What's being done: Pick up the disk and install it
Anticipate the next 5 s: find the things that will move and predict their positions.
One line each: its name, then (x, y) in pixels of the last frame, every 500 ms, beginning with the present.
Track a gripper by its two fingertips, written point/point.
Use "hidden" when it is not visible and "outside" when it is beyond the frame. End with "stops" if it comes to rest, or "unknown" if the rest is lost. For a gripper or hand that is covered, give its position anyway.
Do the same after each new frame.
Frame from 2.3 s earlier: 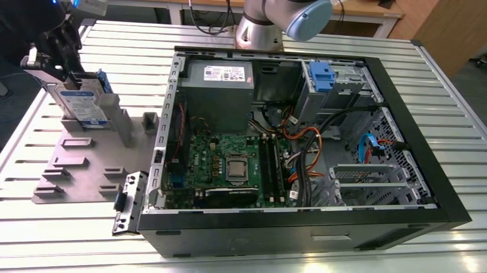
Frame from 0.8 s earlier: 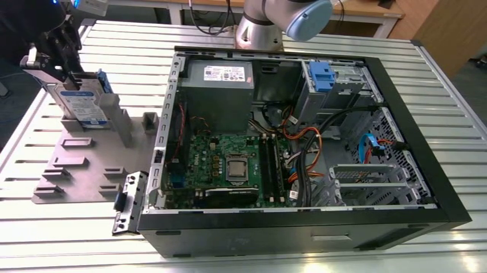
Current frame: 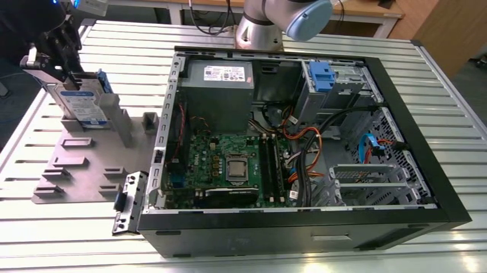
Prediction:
hard disk in blue caddy: (85, 104) (85, 104) (85, 104) (85, 103) (84, 102) (84, 101) (83, 100) (83, 100) (83, 100) (82, 99) (78, 91)
gripper: (83, 81)/(77, 93) (82, 83)/(78, 92) (82, 83)/(78, 92) (82, 83)/(78, 92) (82, 83)/(78, 92) (80, 79)/(75, 88) (79, 77)/(74, 87) (79, 77)/(74, 86) (79, 77)/(74, 86) (78, 75)/(73, 84) (74, 68)/(69, 77)

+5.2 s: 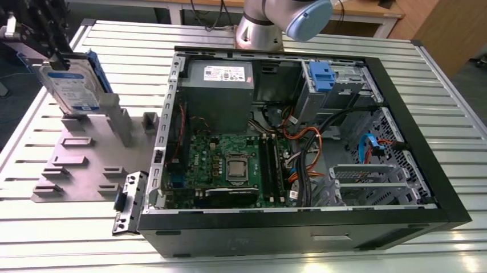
hard disk in blue caddy: (77, 88) (71, 77) (65, 66) (59, 56) (54, 46) (48, 36) (43, 27) (39, 19) (38, 16) (38, 15) (42, 14)
gripper: (72, 64)/(66, 73) (65, 53)/(60, 63) (59, 42)/(53, 51) (52, 29)/(45, 38) (43, 14)/(36, 24) (35, 0)/(27, 10) outside outside outside outside outside

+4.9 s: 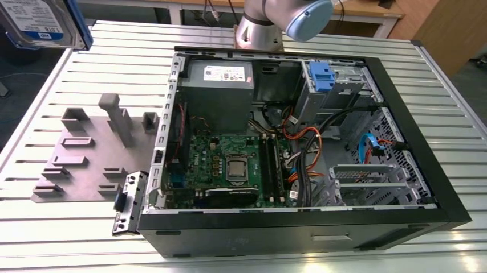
hard disk in blue caddy: (40, 14) (50, 14) (64, 14) (80, 14) (93, 15) (107, 15) (119, 15) (129, 16) (135, 16) (143, 16) (151, 17)

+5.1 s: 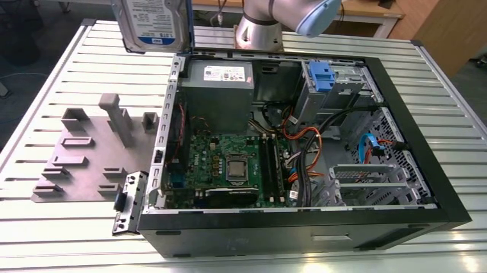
hard disk in blue caddy: (153, 17) (161, 17) (169, 17) (177, 17) (185, 17) (193, 17) (202, 18) (212, 18) (221, 19) (230, 19) (239, 19)

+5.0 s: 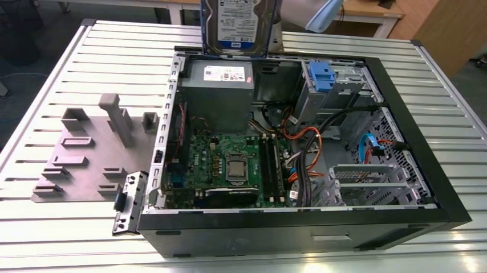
hard disk in blue caddy: (239, 19) (245, 19) (253, 20) (261, 20) (268, 20) (275, 20) (276, 20) (276, 21) (277, 22) stops

